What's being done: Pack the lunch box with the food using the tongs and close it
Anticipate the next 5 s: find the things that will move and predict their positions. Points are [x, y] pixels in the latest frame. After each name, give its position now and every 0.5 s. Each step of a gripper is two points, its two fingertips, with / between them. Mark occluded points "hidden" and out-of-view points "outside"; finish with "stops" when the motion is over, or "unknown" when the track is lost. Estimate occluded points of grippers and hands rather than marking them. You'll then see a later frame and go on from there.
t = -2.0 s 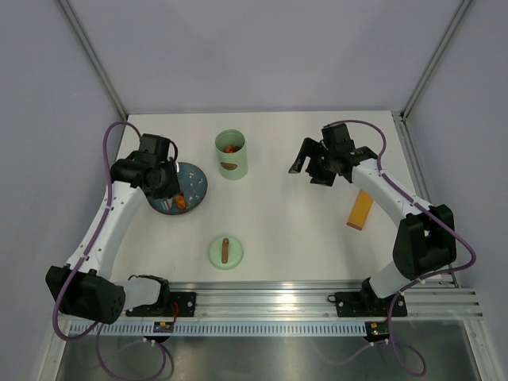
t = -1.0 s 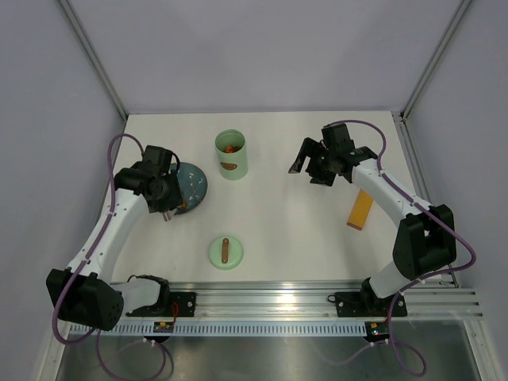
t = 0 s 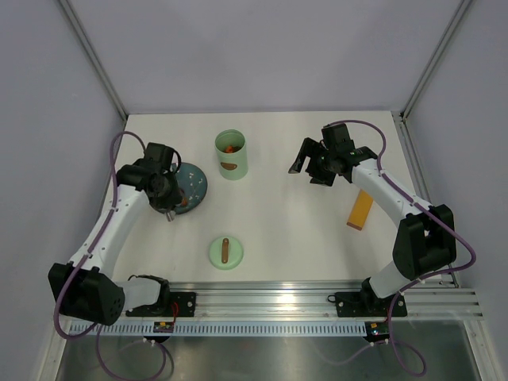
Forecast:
metal tongs: [174, 204] [173, 182] [200, 149] [207, 147] [214, 146] [193, 170] [169, 196] [165, 198] [166, 197] [168, 200] [170, 203]
orange food piece: [182, 201] [183, 172] [214, 136] [223, 142] [231, 148] stops
left gripper: [178, 205]/[166, 207] [176, 184]/[166, 186] [202, 153]/[192, 155] [208, 152]/[198, 154] [214, 151]/[203, 153] [199, 174]/[185, 177] [177, 197]/[161, 200] [171, 200]/[157, 203] [172, 199]/[157, 203] [174, 201]/[160, 205] [175, 204]/[163, 207]

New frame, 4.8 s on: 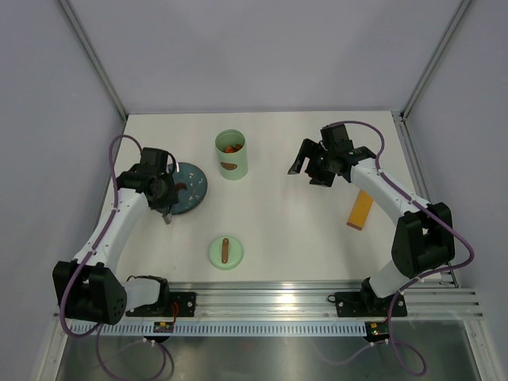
metal tongs: [170, 204] [170, 202] [167, 196] [175, 180] [195, 160] [204, 159] [209, 159] [211, 166] [210, 180] [209, 195] [232, 197]
dark red curved sausage: [179, 187] [179, 187] [176, 178] [187, 157] [215, 133] [224, 134] [232, 149] stops
left gripper: [175, 204]/[163, 207] [175, 203]/[163, 206] [172, 199]/[160, 202] [178, 184]/[167, 187] [196, 165]/[186, 167] [205, 163]/[195, 165] [212, 163]/[198, 165] [213, 171]/[200, 174] [211, 183]/[201, 186] [211, 198]/[200, 201] [234, 201]/[223, 203]

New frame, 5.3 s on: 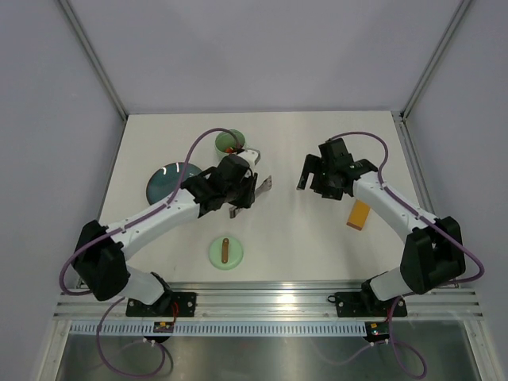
metal tongs: [251, 197] [263, 197] [268, 197] stops
green lid with brown strap: [226, 252] [226, 252] [226, 252] [226, 252] [226, 252] [226, 252] [226, 244] [225, 213] [218, 157] [231, 133] [231, 143]
left gripper: [252, 202]/[241, 203] [268, 206]/[251, 201] [273, 203]/[254, 196] [243, 230]/[227, 227] [235, 243]/[219, 241] [232, 250]/[220, 249] [230, 243]/[221, 242] [228, 216]/[220, 215] [221, 160]/[213, 160] [234, 133]/[226, 132] [235, 138]/[227, 137]
right gripper: [299, 189]/[322, 197] [315, 197]/[335, 204] [322, 199]/[341, 207] stops

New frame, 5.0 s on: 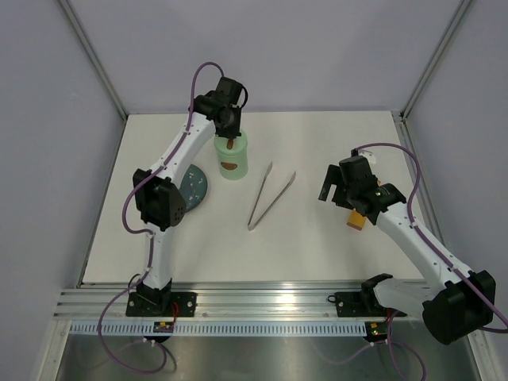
green cylindrical lunch box: [232, 156] [232, 156] [235, 159] [237, 163] stops

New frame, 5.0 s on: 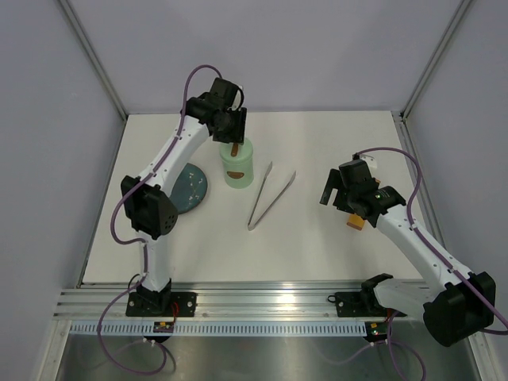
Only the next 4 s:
left gripper: [243, 144]/[223, 142] [243, 149]/[223, 147] [243, 151]/[222, 149] [247, 144]/[227, 142] [248, 143]/[228, 141] [250, 143]/[231, 141] [252, 144]/[233, 142] [242, 143]/[227, 145] [233, 152]/[222, 162]

